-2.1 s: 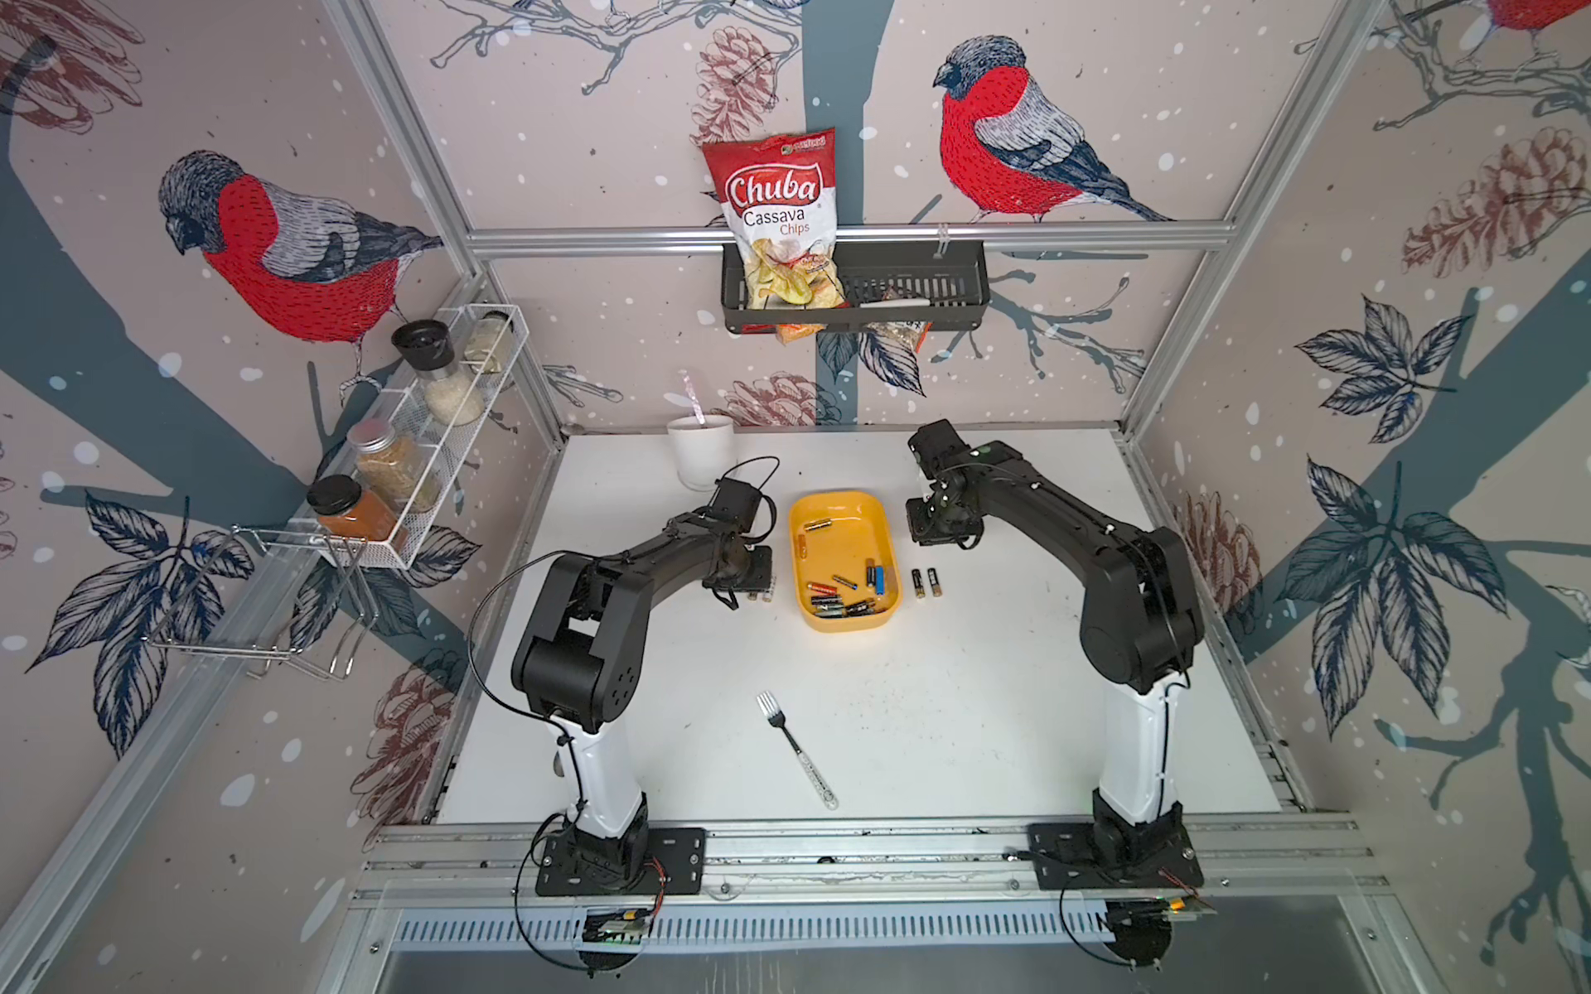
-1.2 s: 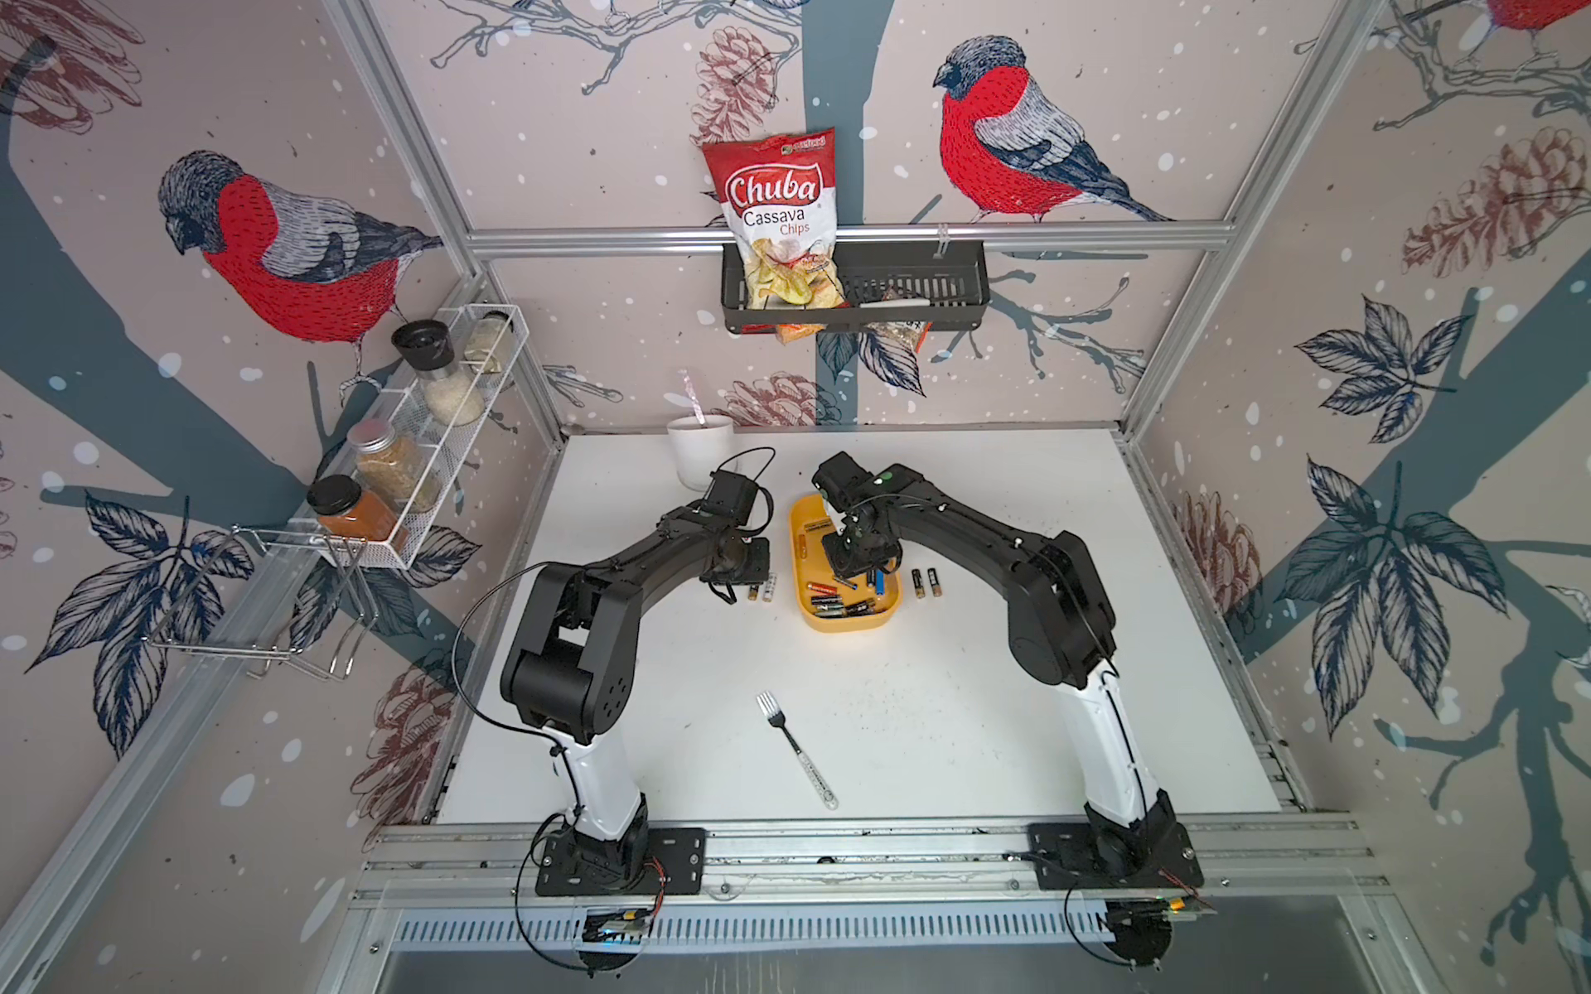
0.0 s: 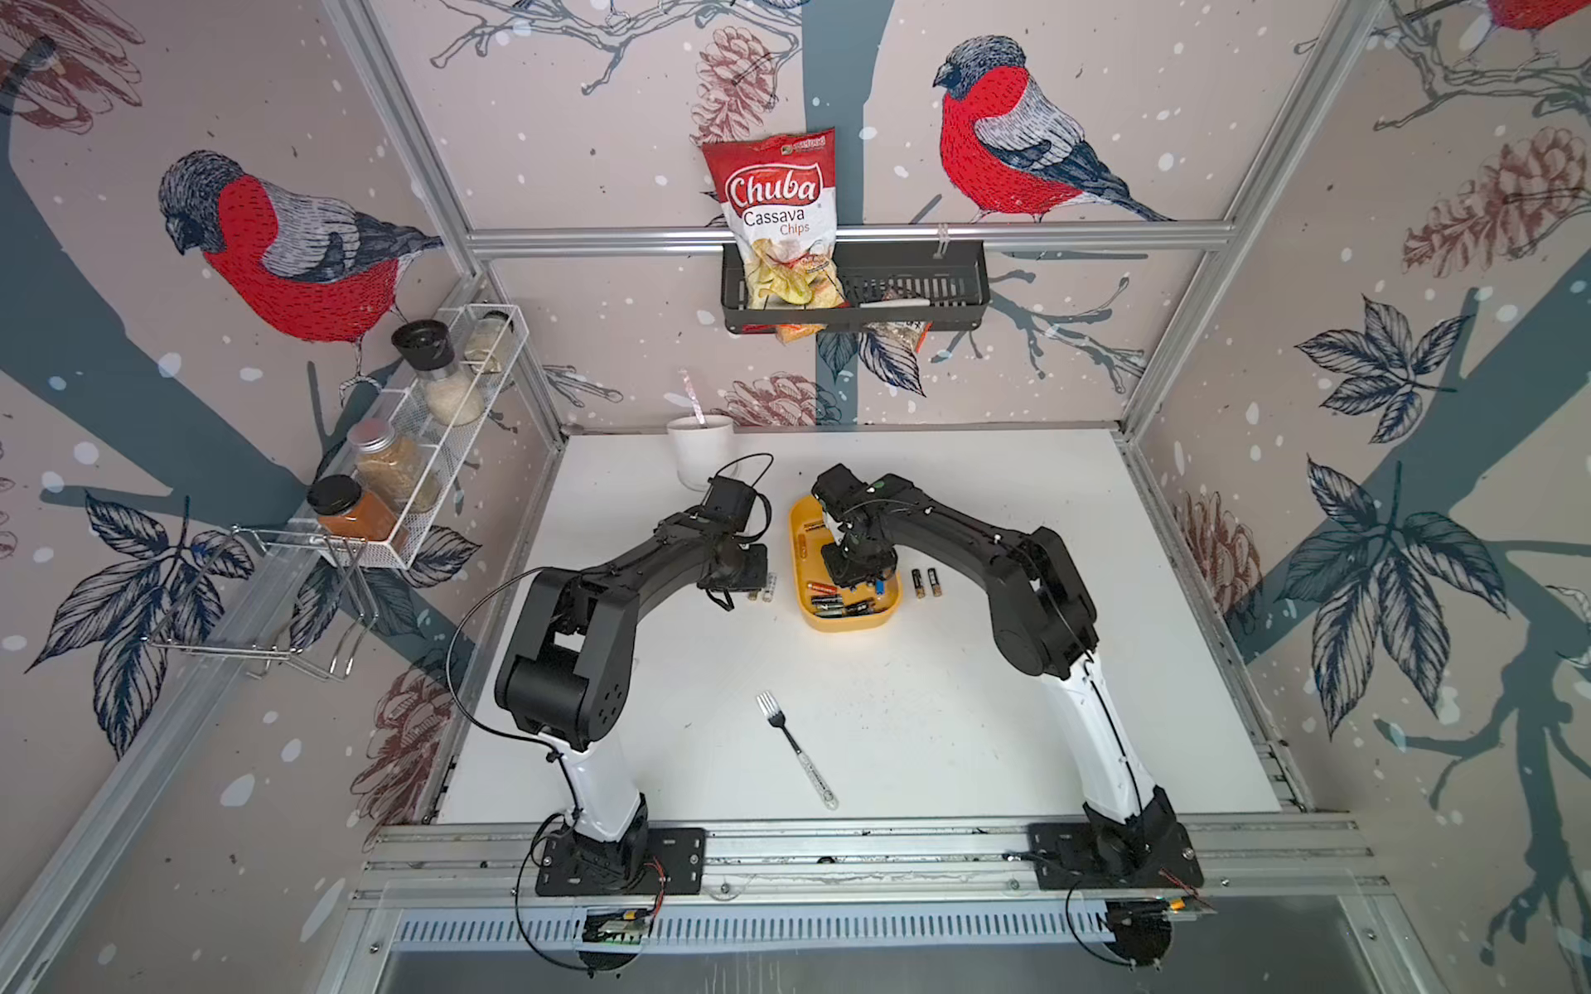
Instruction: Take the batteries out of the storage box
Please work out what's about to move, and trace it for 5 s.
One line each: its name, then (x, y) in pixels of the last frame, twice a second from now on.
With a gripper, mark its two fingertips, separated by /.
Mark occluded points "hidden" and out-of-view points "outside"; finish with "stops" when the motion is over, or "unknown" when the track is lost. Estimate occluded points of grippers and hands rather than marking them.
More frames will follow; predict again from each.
orange and black battery: hidden (855, 577) hidden hidden (870, 568) (920, 540) (948, 566) (950, 582) stops
robot's right gripper: (844, 581)/(852, 579) (848, 557)/(859, 554) (850, 575)/(862, 571) (855, 579)/(861, 577) (854, 559)/(860, 558) (899, 522)/(906, 521) (948, 567)/(955, 567) (949, 582)/(955, 581) (947, 585)/(955, 585) (945, 585)/(955, 584) (945, 571)/(957, 570)

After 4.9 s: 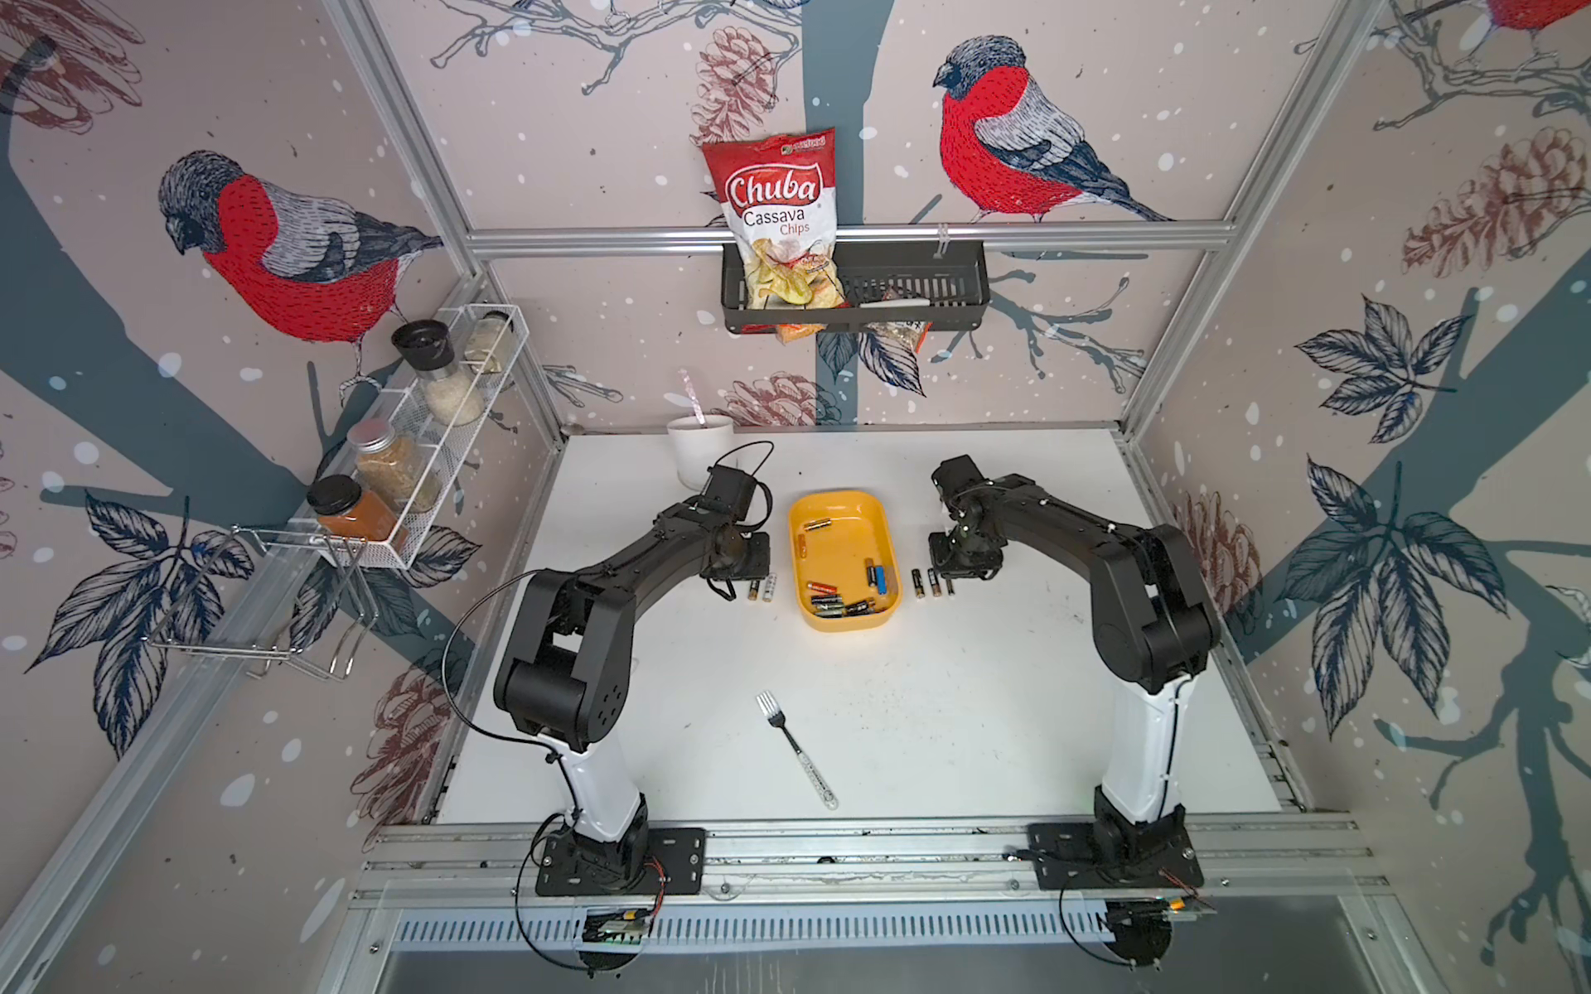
robot's left gripper: (742, 567)/(763, 566) (776, 520)/(799, 521) (843, 563)/(864, 566) (855, 565)/(876, 568) (856, 569)/(876, 573) (855, 570)/(868, 573) (855, 570)/(864, 572) (845, 556)/(854, 557) (784, 538)/(794, 538) (728, 569)/(738, 568) (728, 586)/(738, 586)
robot's right gripper: (945, 575)/(957, 574) (945, 557)/(957, 557) (955, 549)/(967, 549) (961, 551)/(974, 551) (962, 552)/(974, 552) (962, 554)/(975, 554) (960, 553)/(973, 553) (950, 544)/(963, 544) (934, 533)/(947, 533) stops

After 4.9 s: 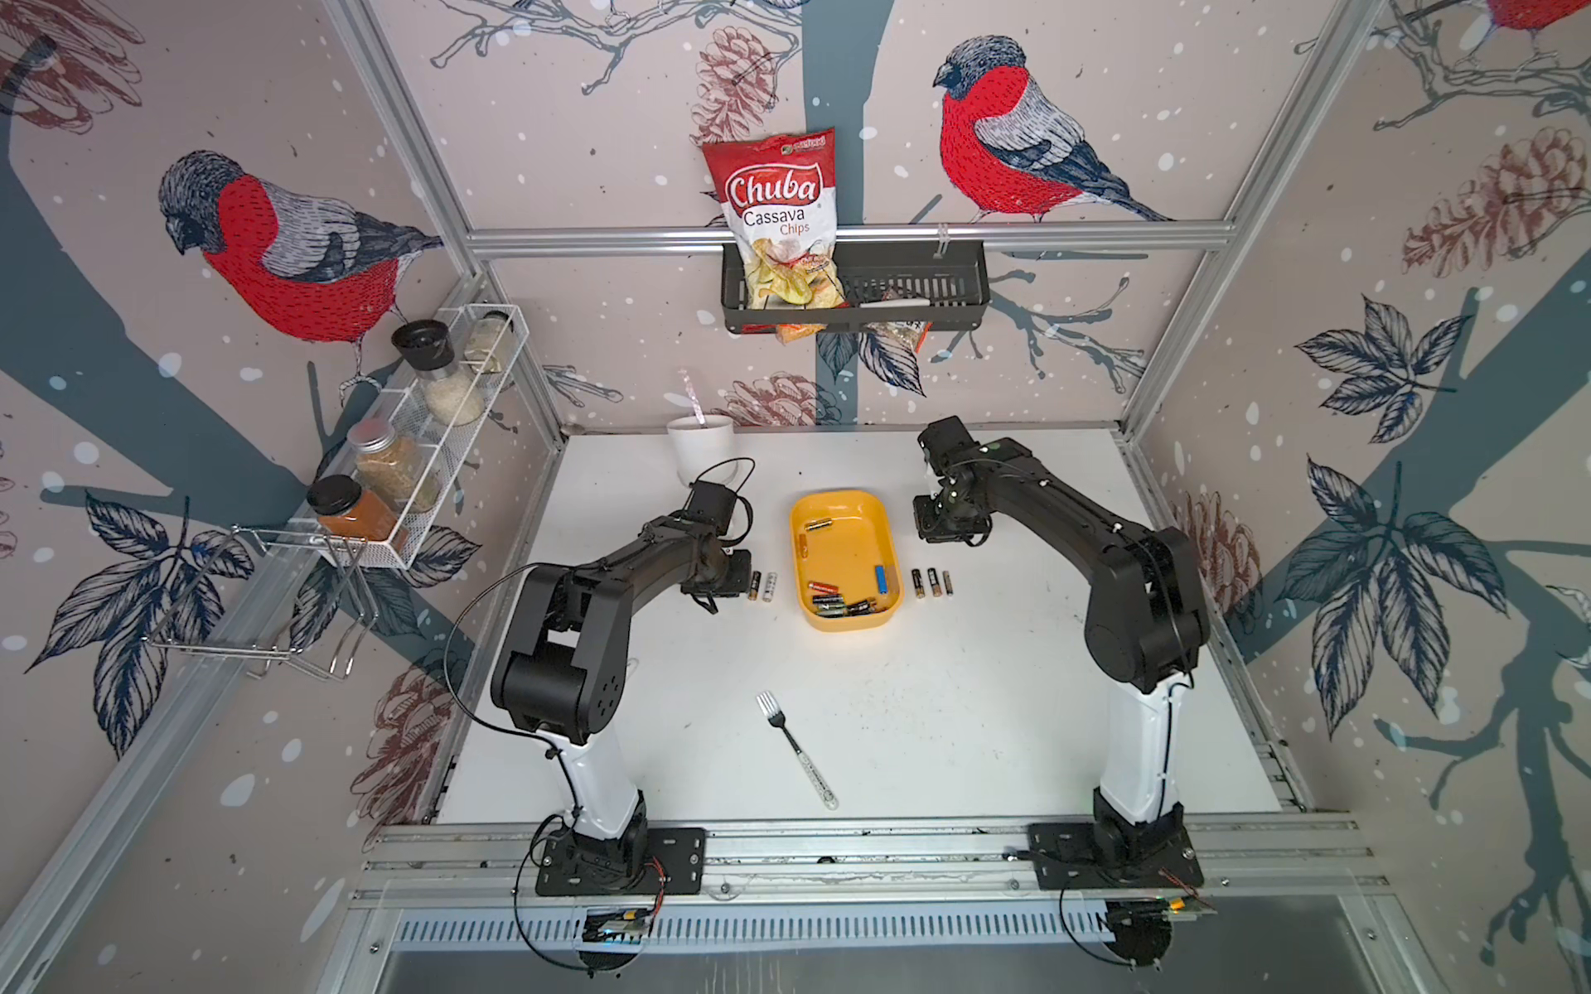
robot's right gripper: (927, 537)/(939, 536) (927, 540)/(940, 540) (928, 544)/(941, 543) (930, 544)/(943, 543) (930, 544)/(943, 543) (924, 533)/(938, 532) (875, 527)/(889, 523) (865, 565)/(879, 560) (864, 573)/(878, 567) stops

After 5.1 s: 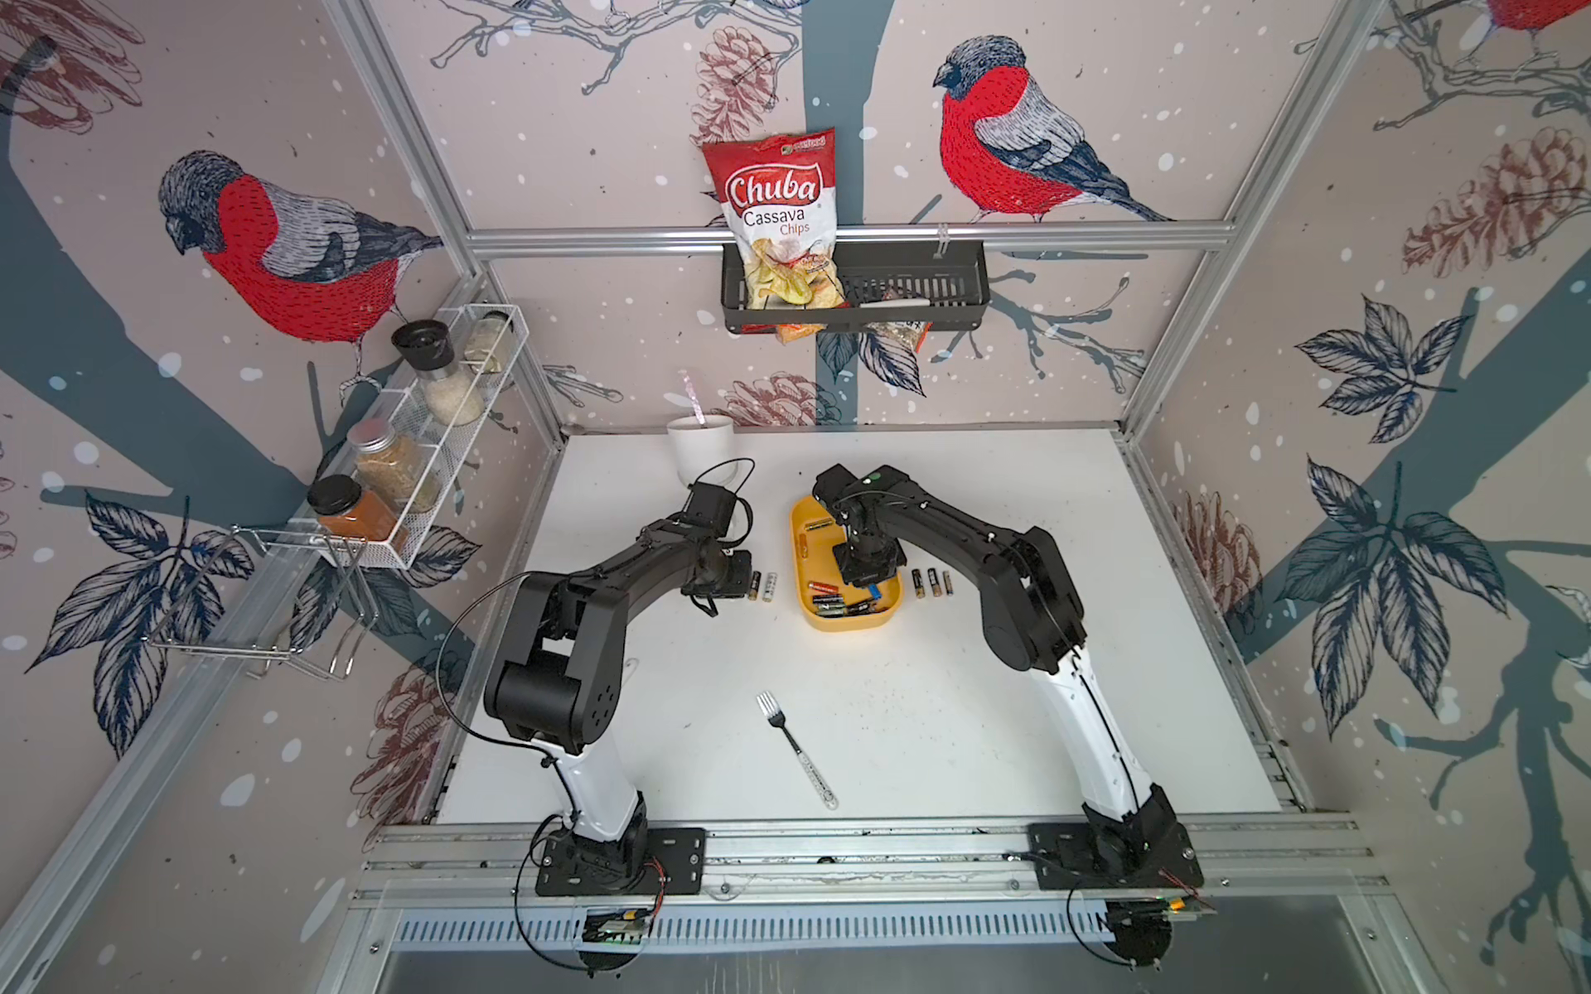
blue battery: (875, 584) (873, 579) (880, 537) (947, 532) (972, 574) stops
robot's left gripper: (725, 586)/(743, 585) (726, 581)/(743, 580) (726, 581)/(743, 580) (726, 580)/(744, 580) (725, 582)/(743, 581) (725, 580)/(743, 579) (725, 580)/(743, 579) (725, 579)/(743, 579) (726, 568)/(744, 567) (748, 520)/(768, 521) (803, 503)/(821, 508)
robot's right gripper: (862, 584)/(874, 580) (864, 575)/(873, 573) (870, 532)/(879, 531) (940, 527)/(949, 527) (967, 572)/(977, 572) (961, 574)/(970, 574) (957, 579)/(968, 579) (954, 578)/(969, 578) (952, 571)/(970, 570) (951, 548)/(971, 548) (944, 535)/(964, 535)

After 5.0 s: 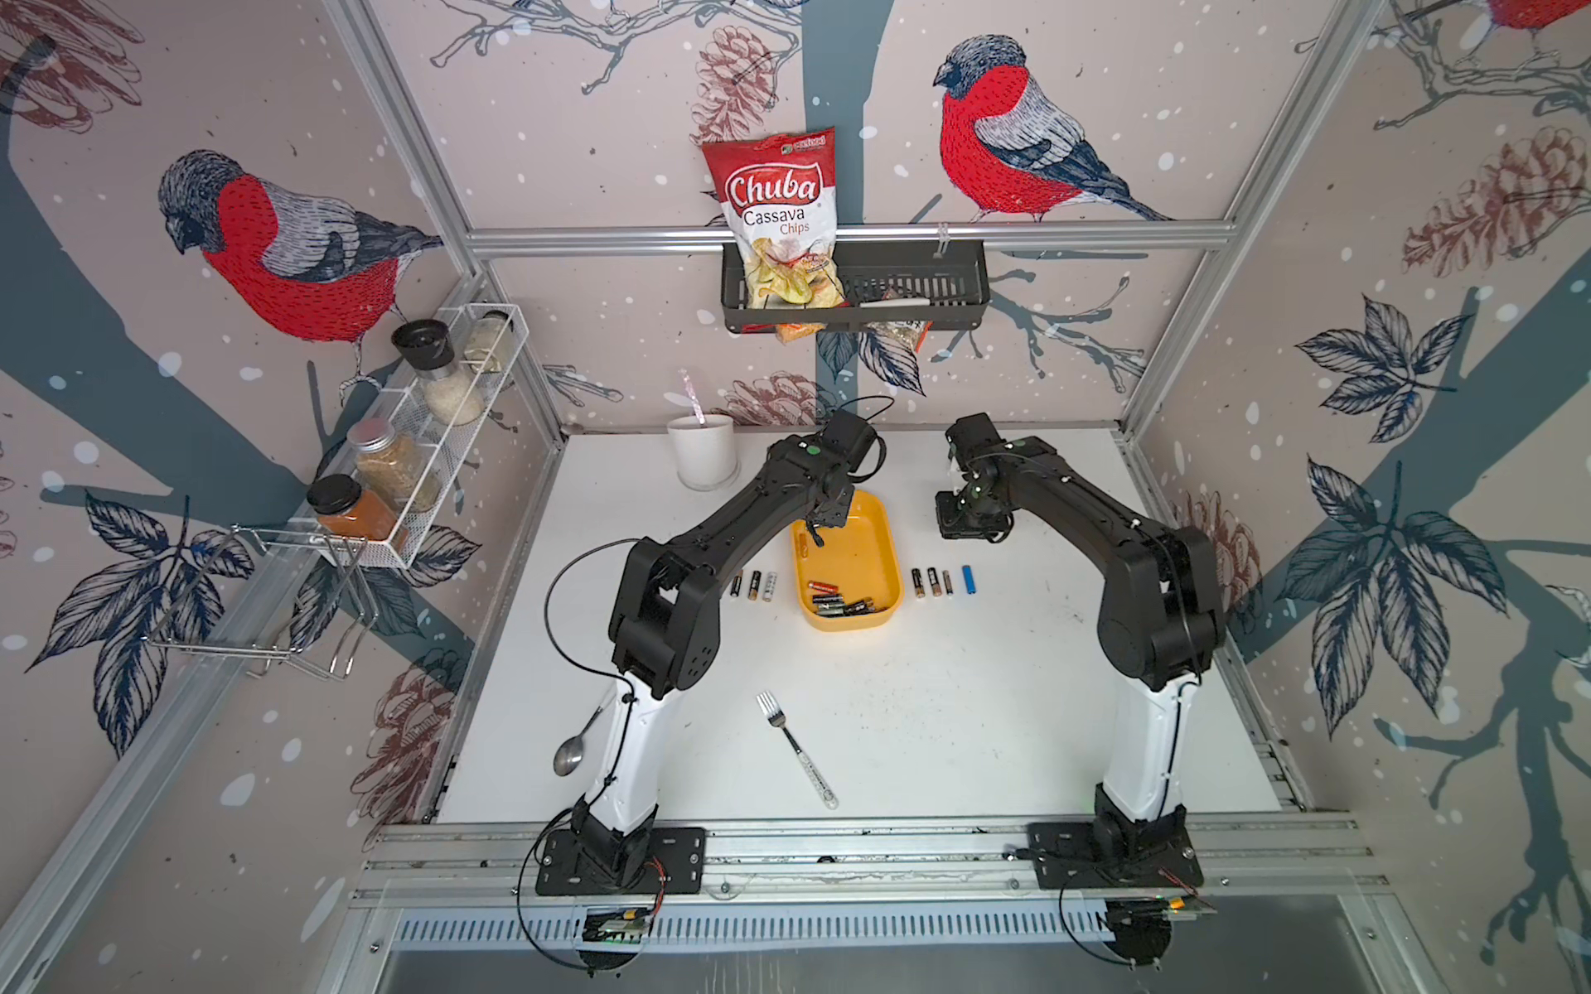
robot's left gripper: (800, 503)/(819, 508) (810, 523)/(830, 529) (811, 533)/(831, 540) (805, 539)/(828, 547) (802, 542)/(827, 550) (802, 547)/(828, 554) (800, 542)/(826, 550) (803, 546)/(827, 551) (814, 550)/(827, 552) stops

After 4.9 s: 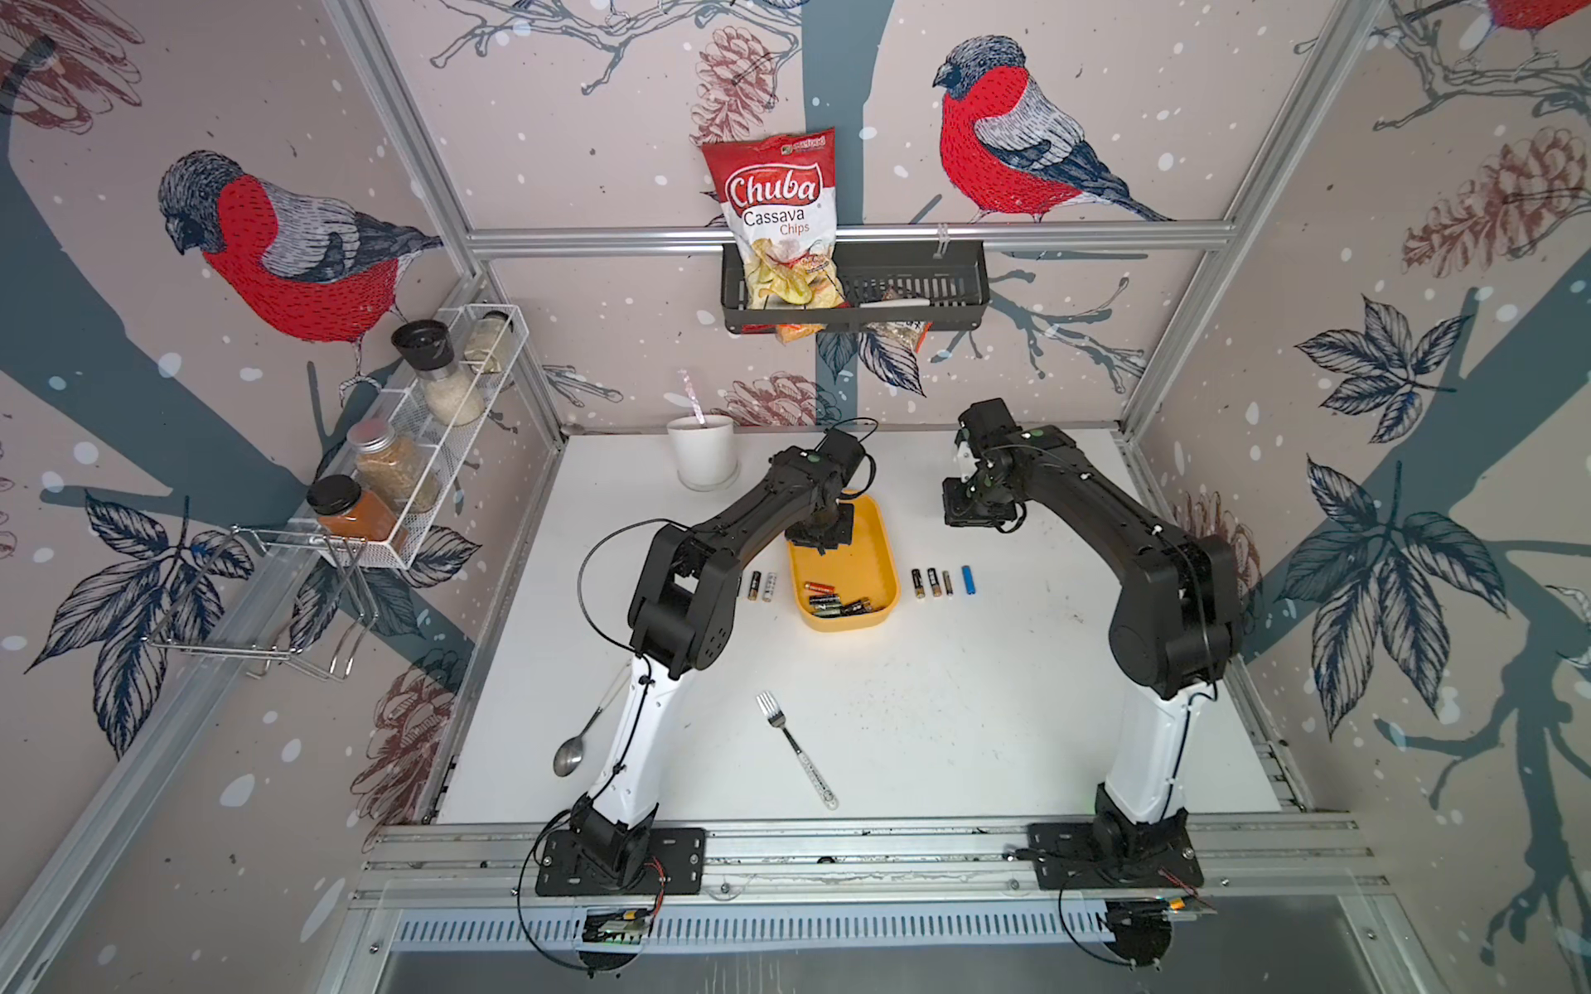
orange battery: hidden (808, 557) (828, 559) (828, 559) hidden hidden (820, 549) (786, 534) (728, 552) (718, 579) (718, 584)
robot's left gripper: (819, 542)/(827, 543) (775, 531)/(785, 530) (741, 549)/(753, 548) (817, 535)/(835, 536) (823, 553)/(838, 555) (826, 559)/(834, 559) (827, 548)/(834, 548) (790, 529)/(797, 528) (733, 547)/(741, 546) (718, 577)/(725, 577) (717, 581)/(724, 580)
robot's right gripper: (946, 520)/(966, 520) (918, 514)/(938, 513) (909, 512)/(928, 511) (934, 514)/(955, 514) (948, 519)/(970, 519) (948, 518)/(969, 518) (940, 515)/(961, 515) (924, 508)/(944, 508) (918, 514)/(938, 513) stops

